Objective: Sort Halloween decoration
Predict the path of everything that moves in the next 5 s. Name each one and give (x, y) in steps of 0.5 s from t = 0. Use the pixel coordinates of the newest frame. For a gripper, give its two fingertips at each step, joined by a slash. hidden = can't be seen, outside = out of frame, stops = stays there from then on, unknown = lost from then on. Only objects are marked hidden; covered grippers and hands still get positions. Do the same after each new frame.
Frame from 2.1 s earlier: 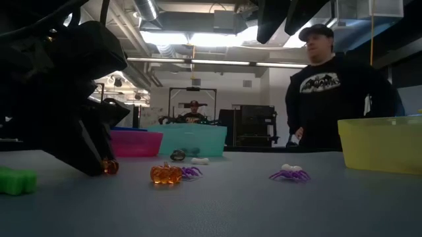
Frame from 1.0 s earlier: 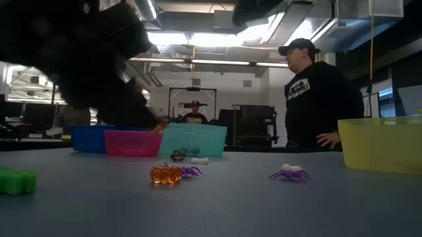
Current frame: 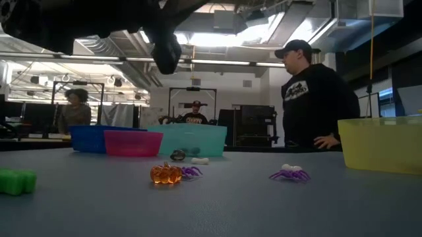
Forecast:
orange translucent pumpkin: hidden hidden hidden hidden hidden (295, 19) (406, 33) hidden hidden hidden hidden
robot's left gripper: outside outside outside outside outside (219, 2)/outside (219, 3)/outside (220, 5)/outside (219, 20)/outside (221, 20)/outside outside
robot's right gripper: outside outside outside outside (230, 3)/(222, 3) (295, 26)/(284, 30) outside/(411, 41) outside outside outside (363, 61)/(335, 64)

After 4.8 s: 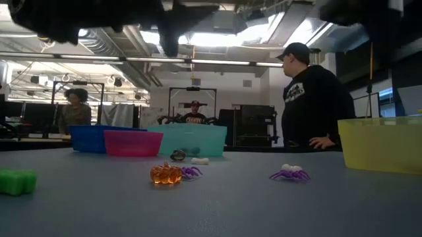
dark translucent skull: (178, 155) (178, 155) (178, 155) (178, 155) (178, 155) (178, 155) (178, 155) (176, 155) (181, 122) (193, 86) (197, 92)
robot's left gripper: (221, 3)/outside (173, 1)/outside (153, 10)/outside (152, 14)/(150, 1) stops
robot's right gripper: outside/(388, 71) (312, 73)/(292, 74) (229, 88)/(223, 89) (184, 91)/(183, 92) (176, 138)/(177, 135) (176, 161)/(177, 156) (177, 161)/(177, 158) (175, 160)/(176, 157) (178, 125)/(178, 124) (192, 88)/(194, 84) (195, 94)/(197, 92)

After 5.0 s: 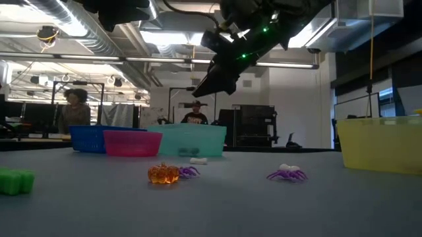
dark translucent skull: (197, 92) (197, 92) (199, 109) (205, 151) stops
robot's left gripper: (152, 16)/(150, 4) (152, 16)/(150, 4) (152, 16)/(150, 4) (149, 24)/(148, 11) (78, 70)/(65, 44) outside outside outside outside outside outside
robot's right gripper: (195, 94)/(197, 92) (195, 95)/(197, 92) (195, 95)/(197, 92) (195, 97)/(199, 90) (206, 111)/(208, 102) stops

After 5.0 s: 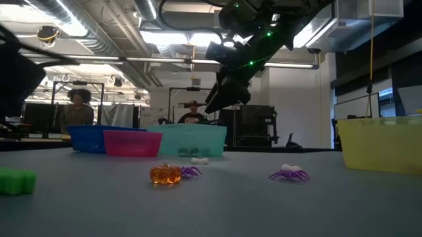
robot's left gripper: outside outside outside outside outside outside outside outside outside outside (78, 106)/(77, 103)

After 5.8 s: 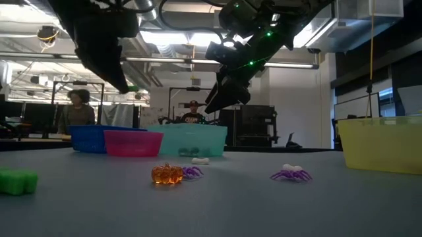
green foam shape: (131, 89) (119, 96) hidden hidden hidden hidden hidden hidden hidden hidden hidden
robot's left gripper: (126, 92)/(127, 92) (107, 100)/(107, 100) (109, 102)/(111, 103) (108, 101)/(113, 104) (119, 101)/(123, 103) (143, 87)/(145, 78) (137, 39)/(128, 14) (59, 84)/outside (43, 187)/outside (37, 189)/outside (20, 192)/outside

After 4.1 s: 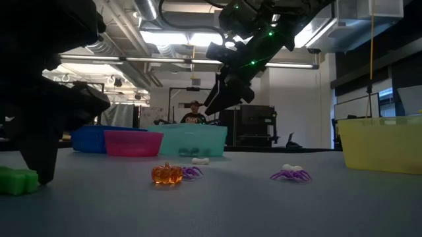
green foam shape: (17, 181) (17, 180) (14, 181) (43, 158) (131, 76) (131, 73) (117, 95) hidden hidden hidden hidden
robot's left gripper: (44, 188)/outside (32, 190)/outside (18, 192)/outside (36, 175)/(19, 175) (155, 68)/(152, 64) (135, 72)/(135, 71) (113, 99)/(114, 99) (113, 100)/(114, 101) (111, 100)/(115, 102) (112, 100)/(116, 101) (114, 99)/(119, 101)
robot's right gripper: (207, 113)/(206, 105) (207, 113)/(207, 105) (207, 113)/(207, 105) (207, 113)/(207, 105) (207, 113)/(206, 105) (206, 113)/(207, 106) (206, 113)/(207, 106) (206, 113)/(207, 106) (206, 113)/(207, 106) (202, 86)/(204, 83) (198, 74)/(198, 74)

